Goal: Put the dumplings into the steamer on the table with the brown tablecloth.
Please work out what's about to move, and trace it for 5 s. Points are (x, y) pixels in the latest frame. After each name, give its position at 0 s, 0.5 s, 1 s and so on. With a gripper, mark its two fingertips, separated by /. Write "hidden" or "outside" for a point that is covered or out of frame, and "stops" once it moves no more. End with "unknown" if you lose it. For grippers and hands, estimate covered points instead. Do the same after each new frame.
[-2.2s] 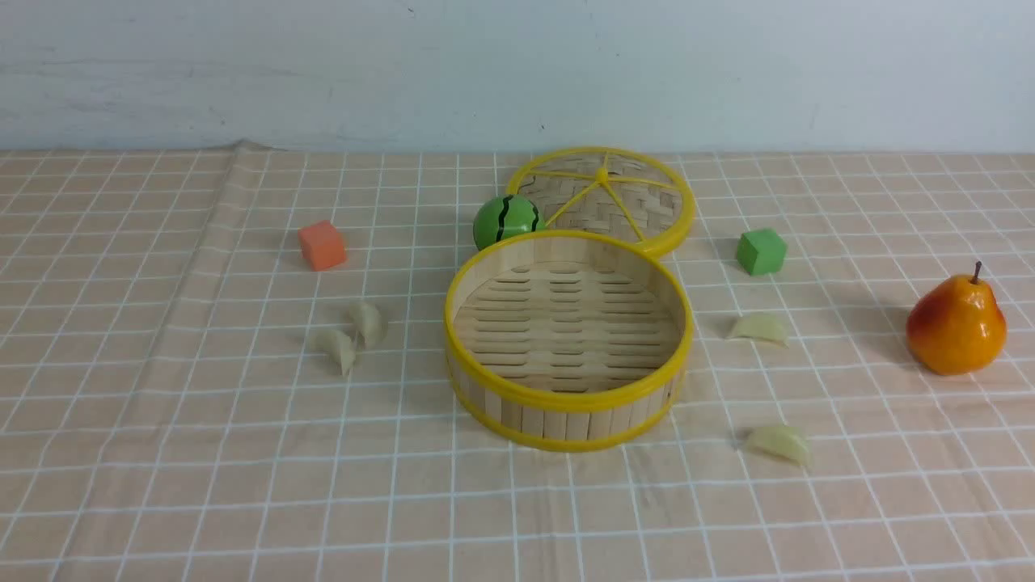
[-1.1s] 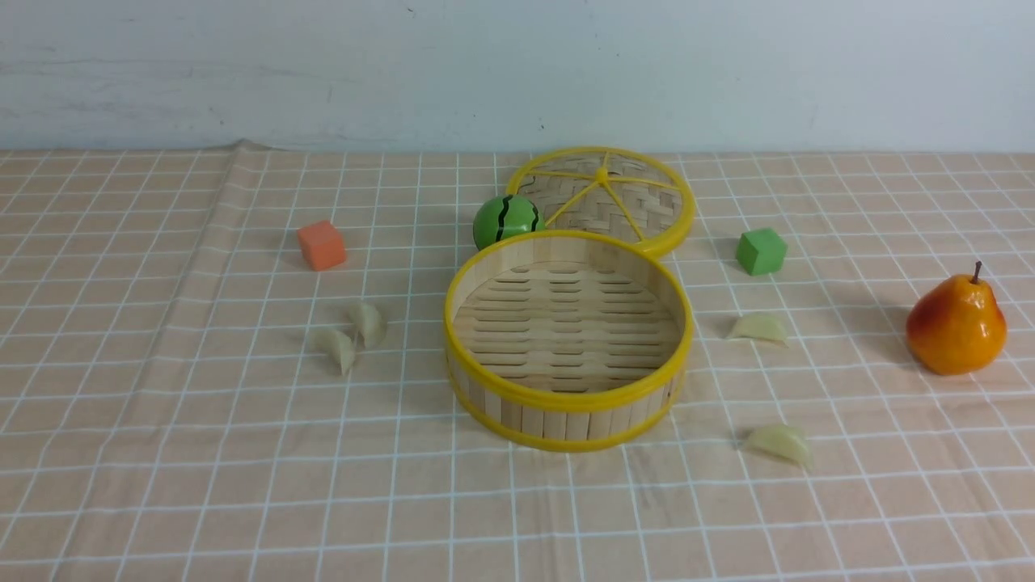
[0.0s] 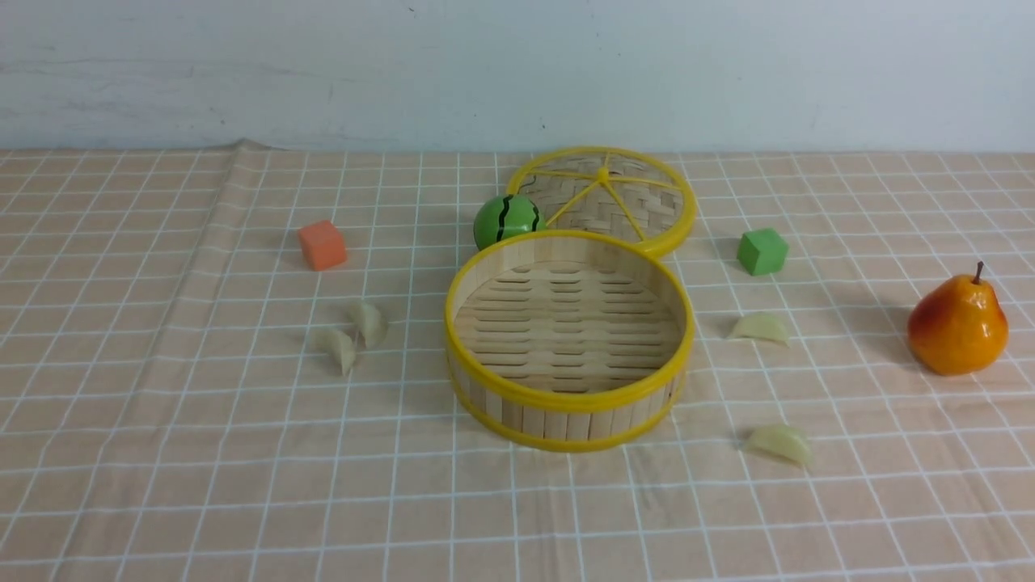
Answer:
white dumpling: (336, 348) (336, 348) (336, 348) (345, 335) (366, 305) (386, 275) (467, 322) (516, 351) stops
white dumpling: (367, 322) (367, 322) (367, 322) (367, 322) (367, 322) (367, 322) (367, 322) (367, 322) (375, 296) (386, 257) hidden
robot's left gripper: outside outside (112, 378)/(145, 362) (323, 345)/(325, 344) (328, 349)/(374, 343) (395, 269)/(420, 268) (519, 351)/(556, 359) (357, 255)/(413, 253) (364, 324)/(397, 317) (462, 224)/(487, 224) (497, 256)/(544, 264)
robot's right gripper: outside outside (1012, 471)/(1012, 471) (867, 528)/(867, 528) (854, 526)/(854, 526) (839, 520)/(840, 519) (834, 528)/(837, 527) (831, 522)/(836, 521) (823, 523)/(828, 522) stops

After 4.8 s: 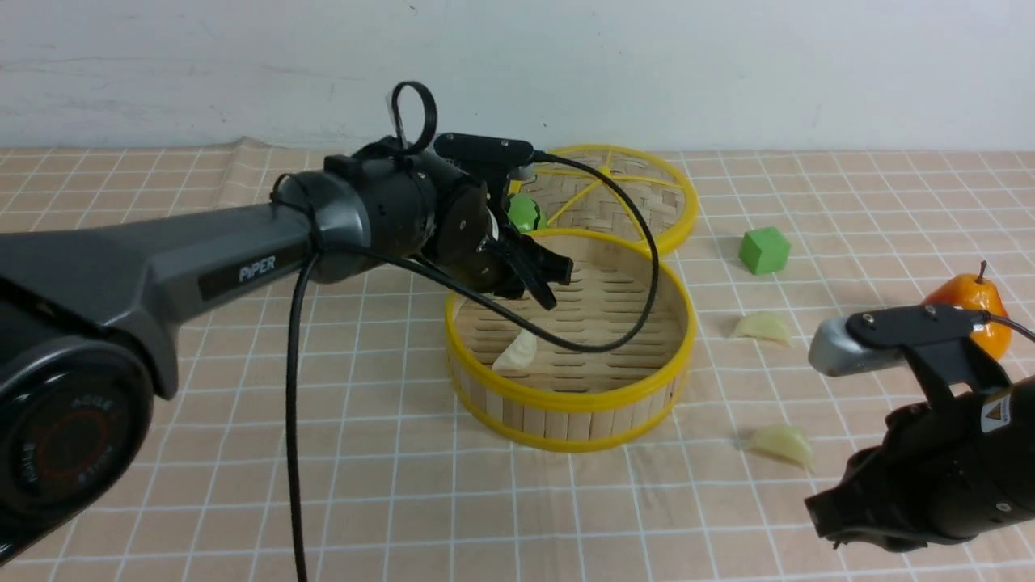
pale green dumpling: (760, 328) (760, 328) (760, 328) (760, 328) (760, 328) (759, 323) (696, 269) (593, 249) (584, 278) (581, 289) (581, 289)
robot's left gripper: (508, 275)/(534, 279) (440, 87)/(475, 93) outside outside (68, 559)/(68, 559) (87, 555)/(87, 555) (83, 551)/(83, 551) (82, 551)/(83, 551) (81, 550)/(84, 551) (87, 556)/(93, 558) (87, 556)/(93, 558)
robot's right gripper: (821, 522)/(828, 520) (820, 538)/(827, 536) (793, 484)/(829, 468) (742, 324)/(805, 300) (734, 340)/(772, 327) (752, 348)/(774, 340) (720, 265)/(741, 258) (587, 303)/(606, 295) (688, 237)/(739, 200) (775, 441)/(828, 411) (769, 460)/(792, 447)

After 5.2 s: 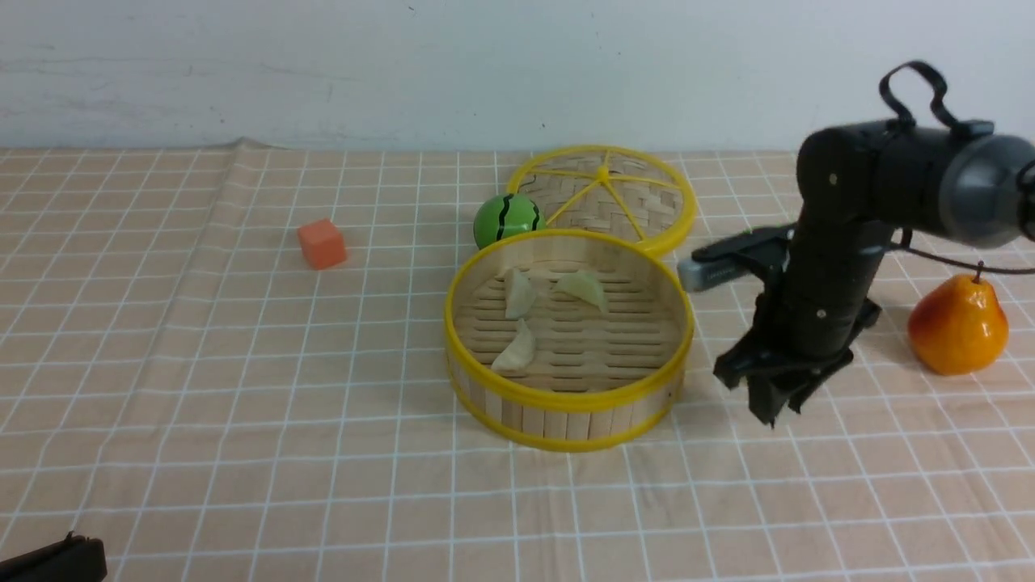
robot's left gripper: (87, 556)/(93, 558) (85, 554)/(92, 556) (85, 551)/(93, 554) (81, 549)/(93, 553) (79, 548)/(94, 553) (78, 548)/(95, 553) (77, 548)/(96, 554) (76, 547)/(97, 554) (76, 551)/(99, 558) outside outside
robot's right gripper: (755, 413)/(778, 402) (589, 334)/(609, 319) (617, 280)/(662, 254) outside outside outside outside outside stops

